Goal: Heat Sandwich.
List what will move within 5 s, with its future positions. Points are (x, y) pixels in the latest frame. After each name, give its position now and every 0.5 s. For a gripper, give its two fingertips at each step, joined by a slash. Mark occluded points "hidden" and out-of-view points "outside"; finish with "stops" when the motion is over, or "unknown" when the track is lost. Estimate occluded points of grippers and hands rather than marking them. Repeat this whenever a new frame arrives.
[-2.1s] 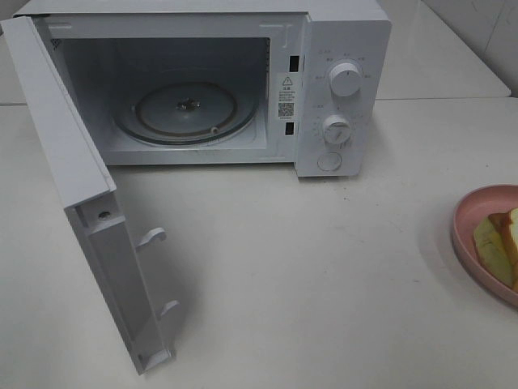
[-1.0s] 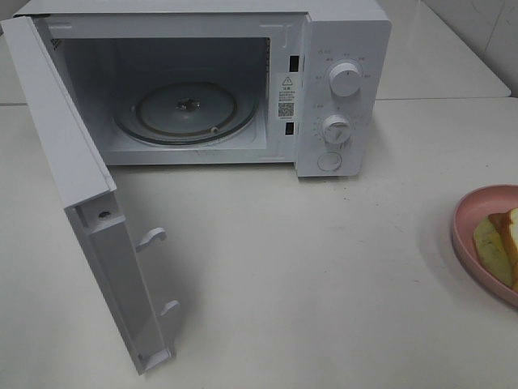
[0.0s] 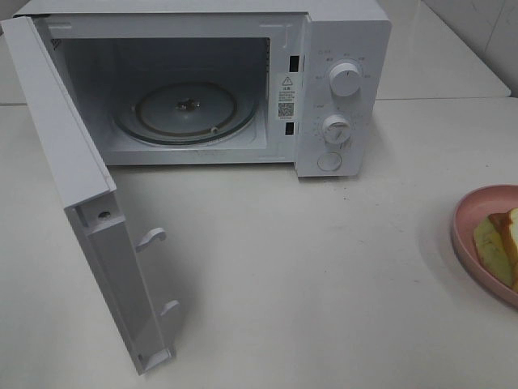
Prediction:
white microwave door: (82, 175) (82, 175) (82, 175) (82, 175) (82, 175) (82, 175) (82, 175) (82, 175) (86, 174) (113, 162) (152, 135)
black gripper: outside outside outside outside outside outside outside outside (17, 127)/(27, 176) (73, 127)/(95, 176) (144, 118)/(175, 162)

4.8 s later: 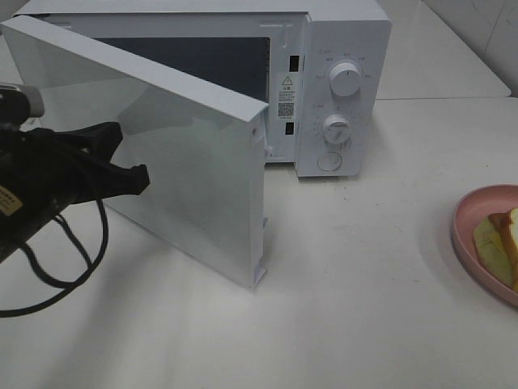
white microwave door: (145, 145) (163, 120) (166, 111) (168, 104) (169, 99) stops
black gripper: (118, 129)/(146, 175) (182, 102)/(219, 142) (213, 87)/(251, 123) (248, 77)/(288, 111) (257, 78)/(295, 109) (261, 80)/(297, 111) (255, 91)/(291, 119) (268, 119)/(292, 144) (239, 157)/(251, 190) (113, 144)/(131, 192) outside

